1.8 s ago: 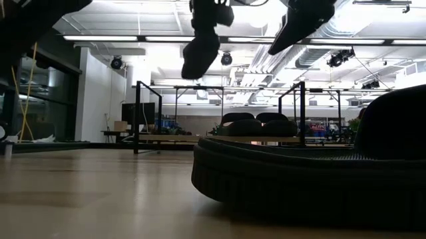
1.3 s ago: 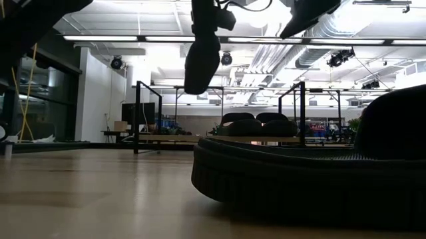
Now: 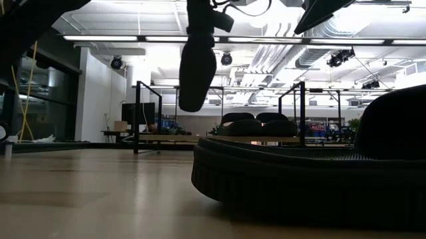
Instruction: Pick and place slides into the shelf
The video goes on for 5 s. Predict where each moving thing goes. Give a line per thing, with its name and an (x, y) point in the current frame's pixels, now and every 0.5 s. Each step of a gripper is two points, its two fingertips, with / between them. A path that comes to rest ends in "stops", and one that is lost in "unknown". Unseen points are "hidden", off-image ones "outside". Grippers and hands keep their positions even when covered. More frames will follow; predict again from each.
black slide sandal: (198, 73) (195, 90) (198, 99) (203, 103) (208, 107) (209, 115) (210, 123) stops
robot's left gripper: (201, 58)/(201, 58) (214, 67)/(214, 67) (186, 83)/(186, 83) (202, 86)/(202, 86) (209, 91)/(209, 91) (210, 109)/(210, 109) (220, 110)/(220, 110) (218, 112)/(218, 114) (217, 106)/(216, 116) (222, 92)/(221, 104) (200, 68)/(200, 81)
robot's right gripper: (304, 26)/(296, 33) (304, 26)/(296, 33) (304, 26)/(296, 33) (303, 26)/(296, 33) (303, 26)/(296, 33) (301, 24)/(294, 31) (300, 23)/(294, 31) (300, 25)/(293, 32) (295, 32)/(288, 38) (295, 32)/(288, 38) (289, 32)/(288, 36)

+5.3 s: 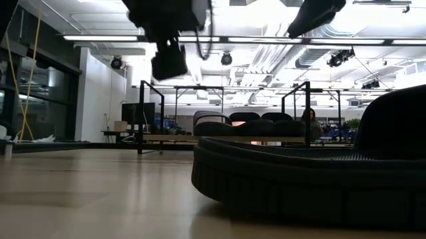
black slide sandal: (338, 169) (338, 169) (338, 169) (338, 169) (338, 169) (338, 169) (338, 168) (334, 168) (323, 169) (314, 170) (305, 171)
robot's left gripper: (179, 44)/(181, 57) (174, 21)/(177, 34) outside/(179, 3) outside outside outside outside stops
robot's right gripper: (289, 33)/(290, 37) (290, 39)/(290, 44) (303, 33)/(300, 46) (338, 33)/(331, 55) (384, 40)/(375, 70) outside/(422, 94) outside outside outside (415, 94)/(402, 134) (422, 104)/(409, 144)

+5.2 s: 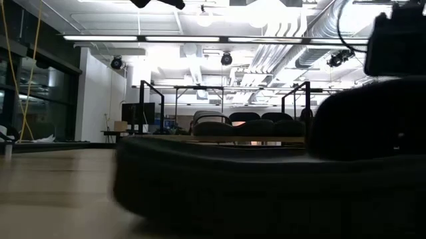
black slide sandal: (302, 171) (282, 166) (266, 158) (265, 138) (272, 108) (244, 100) (238, 83) (233, 66) (233, 44) (237, 17) (236, 0)
robot's left gripper: outside outside/(182, 0) outside/(181, 3) (174, 4)/(178, 13) (176, 2)/(178, 13) outside/(179, 10) outside outside outside outside outside
robot's right gripper: outside/(409, 151) (398, 94)/(385, 121) (383, 110)/(382, 111) (356, 86)/(356, 86) (327, 63)/(327, 63) (276, 71)/(276, 71) (264, 60)/(264, 60) (258, 53)/(258, 53) (252, 30)/(252, 30) outside outside

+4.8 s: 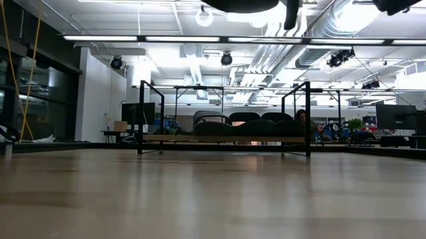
black slide sandal: (240, 1) (229, 0) (210, 0) hidden hidden hidden hidden hidden hidden hidden hidden

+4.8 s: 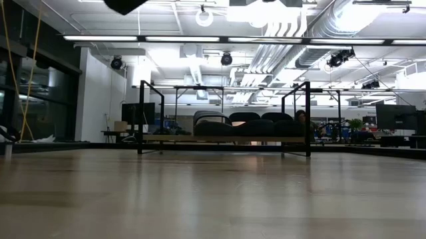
black slide sandal: hidden (166, 0) (156, 4) (170, 4) (178, 4) (178, 3) (177, 2) (184, 9) (195, 16) (207, 29) (206, 46)
robot's right gripper: outside outside outside outside outside outside outside outside outside outside (225, 31)/(225, 30)

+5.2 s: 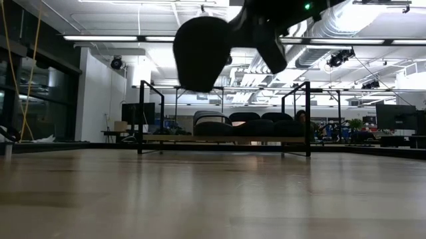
black slide sandal: (202, 52) (195, 67) (194, 76) (176, 89) (172, 103) (172, 109) (172, 113) (170, 118) (170, 118) (171, 120) (172, 122)
robot's right gripper: (218, 40)/(218, 39) (207, 55)/(207, 54) (204, 65)/(205, 64) (178, 79)/(178, 78) (180, 97)/(180, 96) (180, 98)/(180, 97) (180, 99)/(180, 98) (177, 113)/(177, 112) (177, 113)/(178, 110) (170, 106)/(171, 98) (176, 114)/(177, 101)

